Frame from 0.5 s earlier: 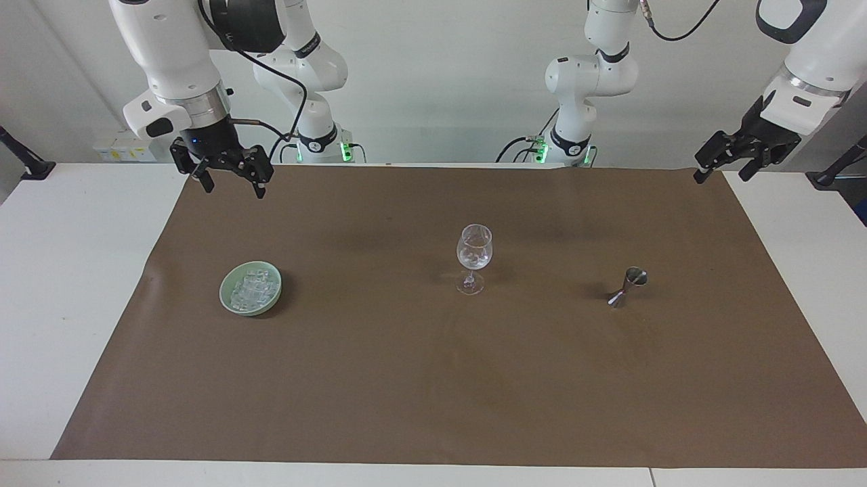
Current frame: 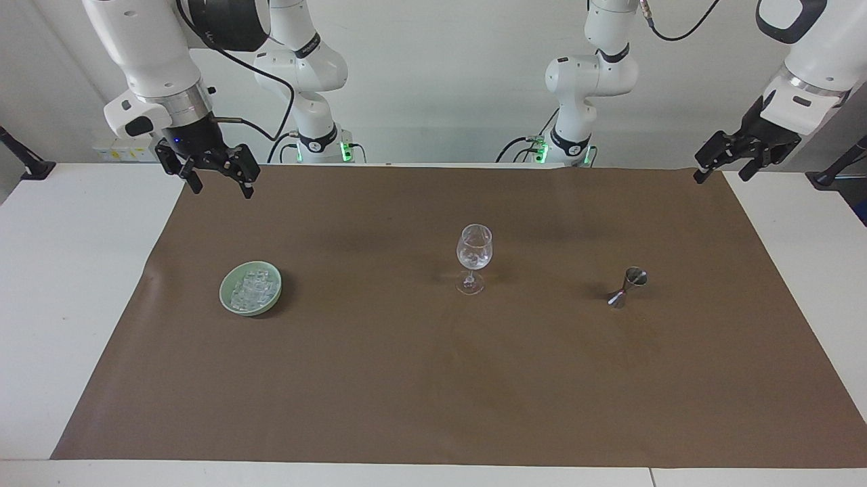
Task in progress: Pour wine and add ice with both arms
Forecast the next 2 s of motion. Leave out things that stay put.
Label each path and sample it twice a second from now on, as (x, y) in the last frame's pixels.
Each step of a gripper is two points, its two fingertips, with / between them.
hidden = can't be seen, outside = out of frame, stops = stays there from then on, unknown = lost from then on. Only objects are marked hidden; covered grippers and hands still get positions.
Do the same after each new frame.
robot's right gripper: (200, 190)/(248, 195) (190, 173)/(238, 176) (198, 164)/(247, 167) stops

